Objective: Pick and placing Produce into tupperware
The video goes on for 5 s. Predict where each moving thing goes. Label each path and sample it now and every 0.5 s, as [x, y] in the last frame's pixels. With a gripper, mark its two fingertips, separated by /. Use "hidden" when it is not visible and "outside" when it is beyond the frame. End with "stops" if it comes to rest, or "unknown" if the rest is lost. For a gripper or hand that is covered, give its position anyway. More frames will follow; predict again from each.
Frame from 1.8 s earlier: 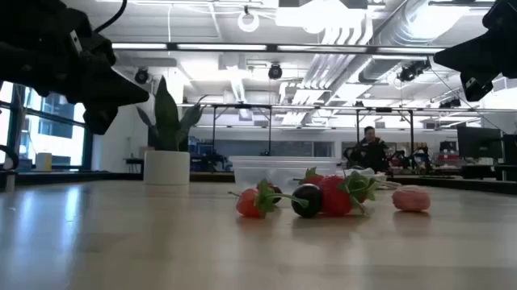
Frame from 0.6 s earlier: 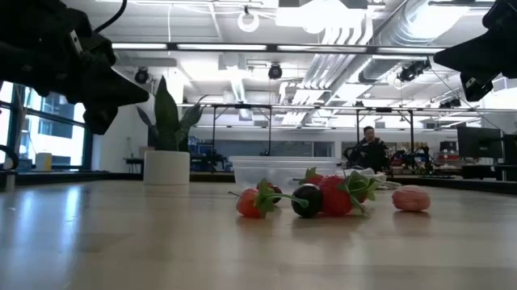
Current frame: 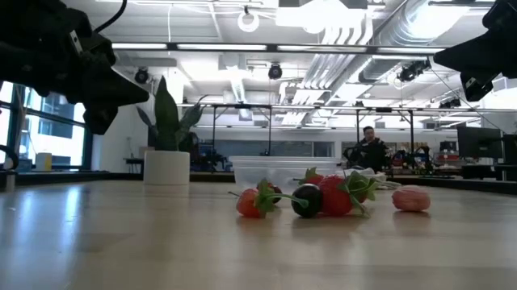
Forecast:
dark red cherry: [272, 194] [272, 194] [272, 194] [272, 194] [272, 194] [272, 194] [274, 195] [280, 196] [280, 196] [289, 167] [315, 92]
robot's left gripper: [148, 97]/[148, 97] [148, 96]/[148, 95] [158, 48]/[158, 47] [183, 51]/[183, 50] [222, 80]/[222, 76] [234, 147]/[229, 144] [237, 195]/[234, 197] [249, 205]/[251, 207] [250, 206]/[251, 206] [262, 193]/[262, 193] [311, 76]/[311, 76]
robot's right gripper: [435, 57]/[435, 57] [435, 57]/[435, 57] [429, 46]/[429, 46] [426, 19]/[426, 19] outside stops

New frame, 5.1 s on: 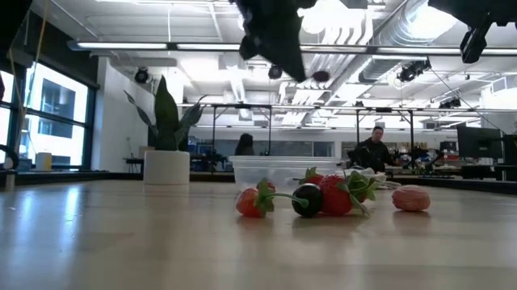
dark red cherry: [321, 77] [296, 122] [285, 155] [283, 170] [281, 177] [279, 184] stops
robot's left gripper: [302, 82]/[302, 82] [268, 136]/[268, 136] [273, 156]/[273, 156] [270, 172]/[271, 172] [268, 169]/[274, 169] [263, 111]/[271, 107] [224, 80]/[228, 75] [195, 59]/[197, 55] [172, 20]/[174, 15] [170, 15]/[173, 9] [172, 14]/[175, 8]
robot's right gripper: outside/[430, 0] [429, 1]/[429, 1] [428, 3]/[428, 4] [428, 3]/[428, 4] [428, 3]/[428, 3] outside outside [388, 13]/[394, 27] [393, 110]/[406, 119] [398, 174]/[409, 177] [404, 195]/[414, 197]

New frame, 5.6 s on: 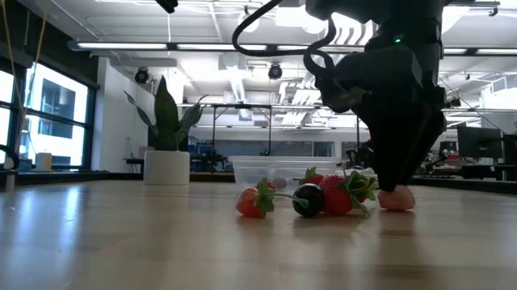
pink wrinkled oval fruit: [396, 198] [394, 179] [353, 107] [303, 88] [306, 145] [304, 175] [304, 180] [304, 180] [304, 180] [304, 180] hidden
red strawberry with green leaves: [357, 189] [357, 189] [357, 189] [357, 189] [357, 189] [357, 189] [357, 189] [357, 189] [357, 189] [354, 190] [326, 142]
robot's right gripper: [387, 194]/[396, 196] [395, 193]/[395, 193] [348, 83]/[348, 83] [301, 81]/[301, 81] [305, 144]/[305, 144] [305, 148]/[307, 149] [305, 116]/[313, 126] [367, 113]/[382, 126] [354, 168]/[371, 179] [352, 187]/[369, 195] [358, 195]/[359, 196]

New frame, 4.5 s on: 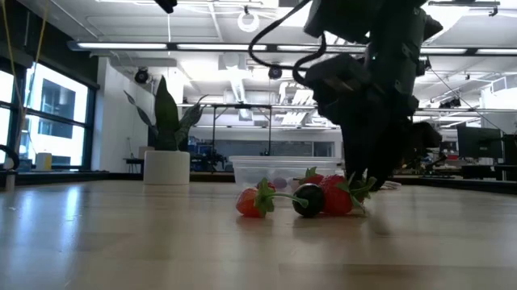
red strawberry with green leaves: [354, 190] [326, 142] [299, 93] [299, 121] [300, 149] [297, 172] [296, 183] stops
red strawberry with green leaves: [314, 184] [308, 184] [301, 184] stops
robot's left gripper: [171, 14]/[174, 8] [171, 14]/[174, 8] [171, 14]/[174, 8] [172, 13]/[176, 7] [172, 14]/[176, 7] [174, 13]/[178, 6] [201, 24]/[205, 18] [247, 85]/[255, 79] [263, 145]/[273, 144] [263, 166]/[271, 166] [268, 189]/[276, 190]
robot's right gripper: [352, 187]/[369, 195] [358, 195]/[359, 196] [310, 91]/[310, 91] [315, 122]/[315, 122] [311, 153]/[311, 153] [306, 149]/[311, 152] [312, 85]/[318, 92] [336, 56]/[342, 63] [352, 43]/[356, 52] [398, 4]/[401, 14] [400, 1]/[404, 12]

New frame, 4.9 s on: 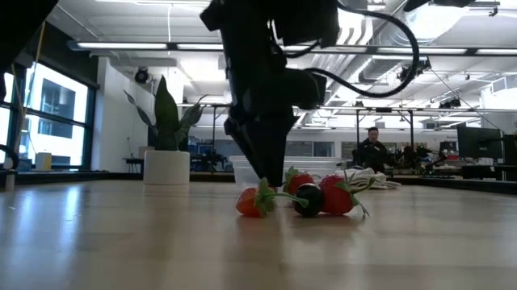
red strawberry with green leaves: [300, 184] [317, 185] [329, 186] stops
small red raspberry: [268, 192] [278, 191] [284, 191] [284, 191] [284, 191] [284, 191] [282, 192] [281, 192] [280, 182] [281, 140] [277, 134]
robot's left gripper: [268, 187]/[276, 188] [275, 188]/[277, 188] [279, 183]/[282, 183] [282, 168]/[292, 165] [283, 179]/[295, 177] [287, 186]/[299, 186] [275, 195]/[286, 198] [276, 200]/[287, 202] [282, 200]/[286, 200] [291, 124]/[296, 121] [275, 140]/[280, 138]

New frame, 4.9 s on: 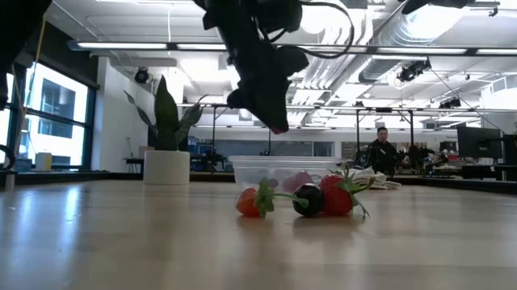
small red raspberry: [279, 126] [269, 162] [268, 172] [268, 182] [266, 184] stops
robot's left gripper: [280, 135]/[285, 133] [268, 163]/[274, 162] [266, 162]/[278, 159] [256, 130]/[269, 121] [217, 96]/[224, 87] [156, 65]/[153, 62] [137, 21]/[138, 10] [140, 18]/[142, 8] [141, 18]/[143, 8] [143, 17]/[145, 6] [147, 16]/[151, 4]
robot's right gripper: [399, 3]/[403, 13] [399, 3]/[403, 13] [400, 2]/[404, 13] [395, 14]/[399, 24] [375, 47]/[379, 59] [351, 64]/[359, 74] [348, 72]/[357, 82] [340, 130]/[349, 136] [341, 145]/[350, 150] [354, 143]/[362, 149] [352, 143]/[357, 149]

